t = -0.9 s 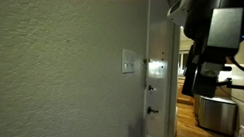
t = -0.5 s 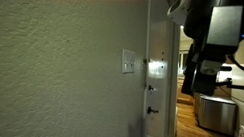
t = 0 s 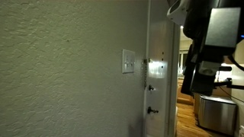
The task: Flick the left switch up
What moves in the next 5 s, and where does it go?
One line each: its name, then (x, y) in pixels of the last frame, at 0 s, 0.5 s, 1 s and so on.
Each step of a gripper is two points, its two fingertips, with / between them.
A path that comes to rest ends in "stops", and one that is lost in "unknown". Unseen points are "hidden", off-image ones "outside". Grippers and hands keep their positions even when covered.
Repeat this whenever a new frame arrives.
gripper: (186, 94)/(198, 95) (173, 86)/(173, 88) (160, 75)/(155, 78) (155, 69)/(149, 72) (155, 69)/(149, 72) (152, 68)/(144, 70) (143, 66)/(134, 68) (139, 62)/(130, 63) (135, 65)/(129, 66) (132, 64)/(126, 65) (130, 63)/(128, 63)

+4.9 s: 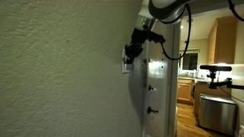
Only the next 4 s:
gripper: (130, 63)/(128, 64) (131, 63)/(127, 64) (129, 65)/(128, 65) (129, 65)/(128, 65) (130, 61)/(129, 61) (130, 61)/(129, 61) (143, 55)/(137, 55) (152, 68)/(143, 68) (160, 83)/(152, 86)

